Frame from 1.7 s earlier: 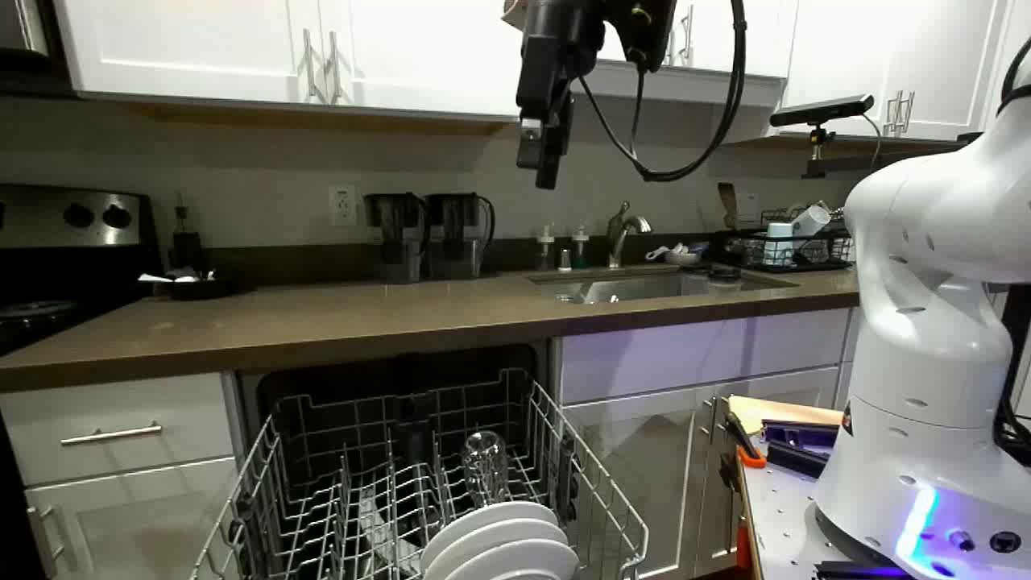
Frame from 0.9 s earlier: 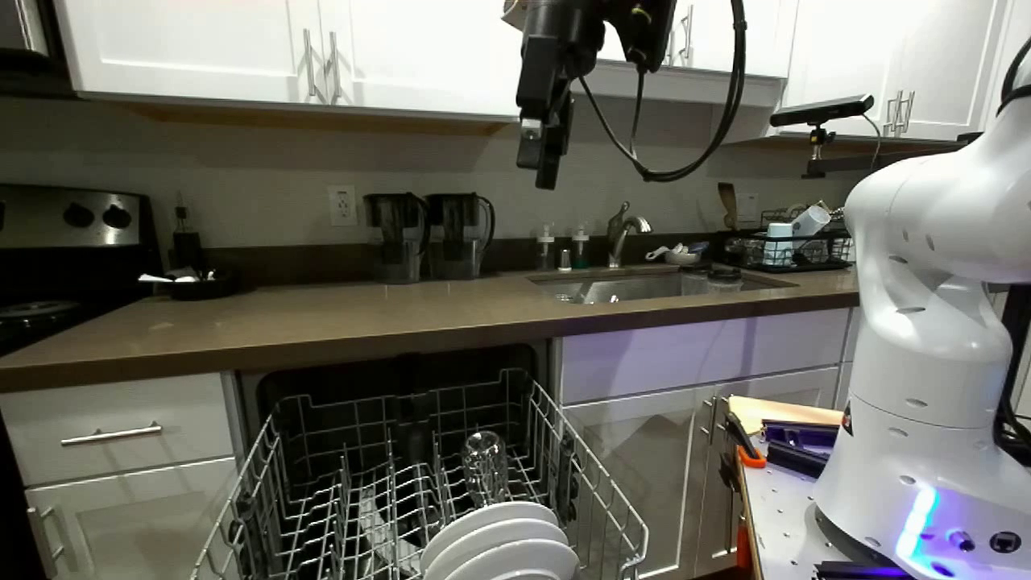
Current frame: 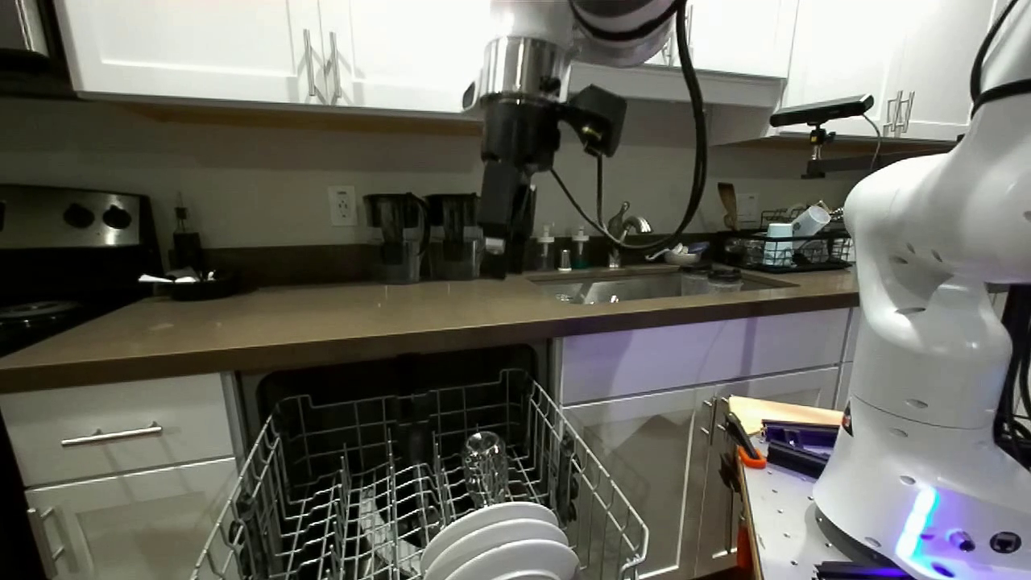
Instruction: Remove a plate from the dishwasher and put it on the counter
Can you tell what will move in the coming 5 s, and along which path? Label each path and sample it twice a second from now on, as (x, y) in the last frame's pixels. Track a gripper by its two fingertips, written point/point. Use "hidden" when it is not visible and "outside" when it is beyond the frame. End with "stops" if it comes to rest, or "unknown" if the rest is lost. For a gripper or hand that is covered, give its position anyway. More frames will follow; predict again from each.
gripper: (513, 273)/(495, 278) (497, 356)/(492, 387) (469, 392)/(465, 429) (472, 430)/(464, 469) (490, 452)/(484, 491) (491, 457)/(486, 497) (479, 462)/(479, 504) (484, 481)/(487, 525) (488, 505)/(491, 538) (486, 517)/(487, 527) (484, 514)/(485, 519)

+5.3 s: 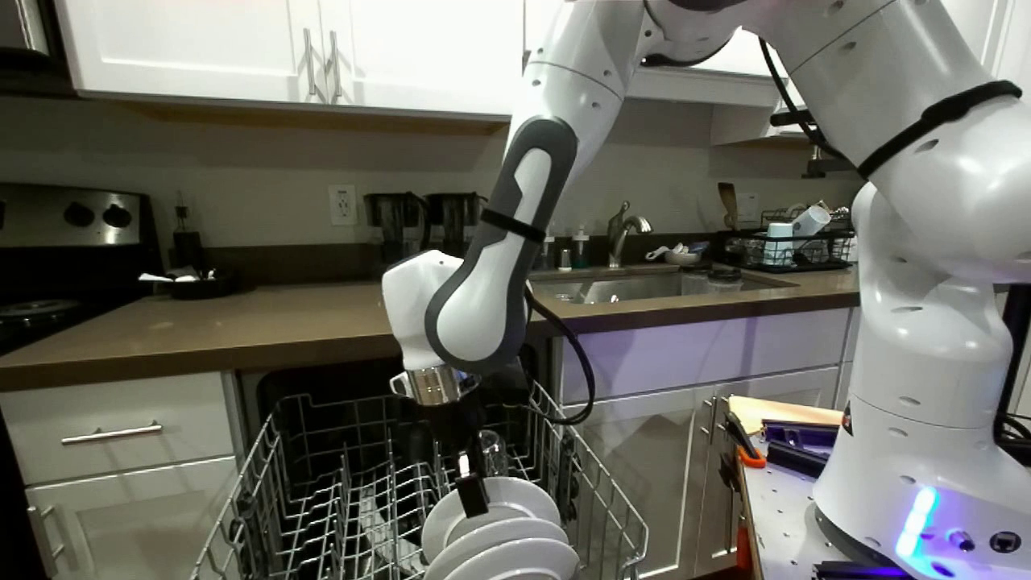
white plate: (491, 538) (496, 532) (496, 530) (495, 540) (495, 540) (492, 538) (484, 534) (466, 512) (455, 491) (436, 467) (417, 438)
gripper: (485, 509)/(485, 514) (490, 502)/(490, 507) (490, 500)/(490, 505) (500, 492)/(498, 513) (515, 502)/(512, 530) (497, 522)/(495, 532) (486, 509)/(486, 515) (465, 480)/(464, 483) (458, 461)/(458, 465) (443, 439)/(443, 443) (428, 420)/(428, 425)

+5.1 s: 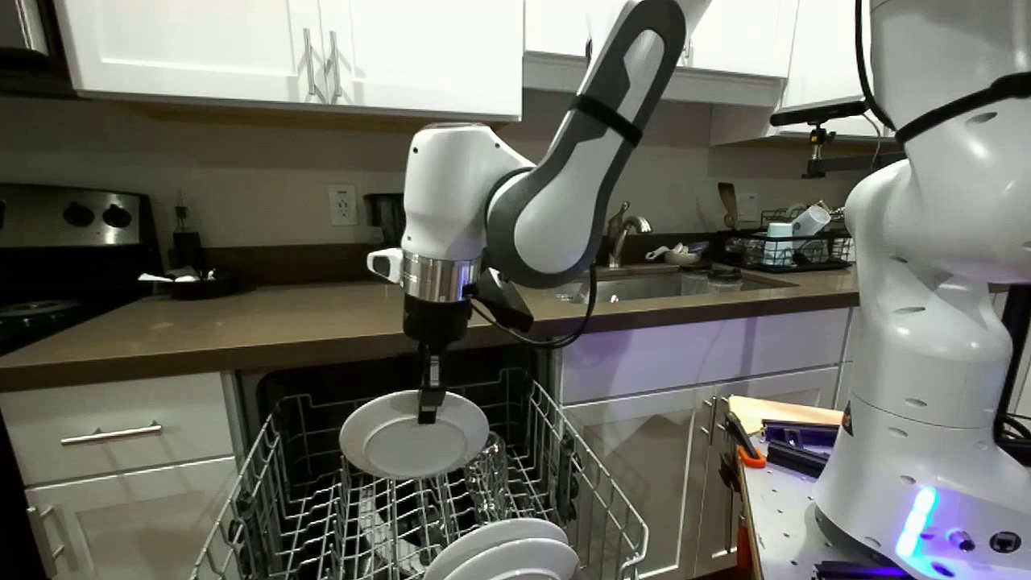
white plate: (414, 433) (407, 400) (396, 380) (399, 361) (403, 348) (406, 332) (408, 313) (413, 303) (414, 301) (414, 308) (416, 311)
gripper: (426, 416)/(427, 422) (417, 390)/(416, 396) (406, 372)/(405, 379) (407, 355)/(407, 362) (409, 349)/(409, 356) (412, 331)/(411, 338) (411, 312)/(411, 320) (420, 304)/(419, 311) (417, 305)/(416, 312) stops

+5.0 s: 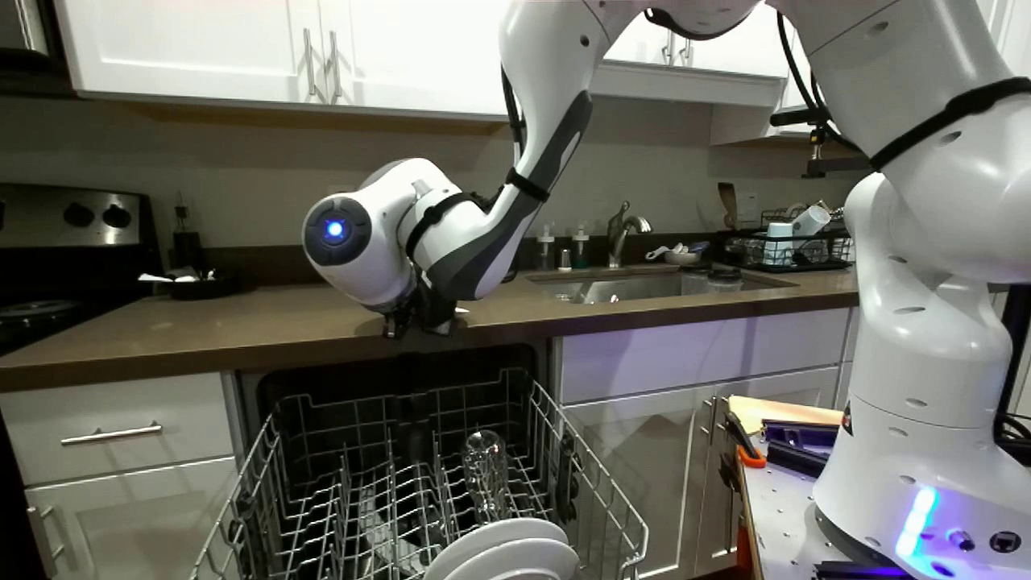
gripper: (412, 308)/(410, 313) (412, 307)/(410, 312) (409, 310)/(408, 316) (407, 310)/(406, 316) (406, 310)/(404, 316) (408, 308)/(404, 326) (410, 295)/(401, 326) (400, 314)/(390, 347) (413, 318)/(403, 354) (451, 302)/(449, 334) (459, 299)/(458, 331)

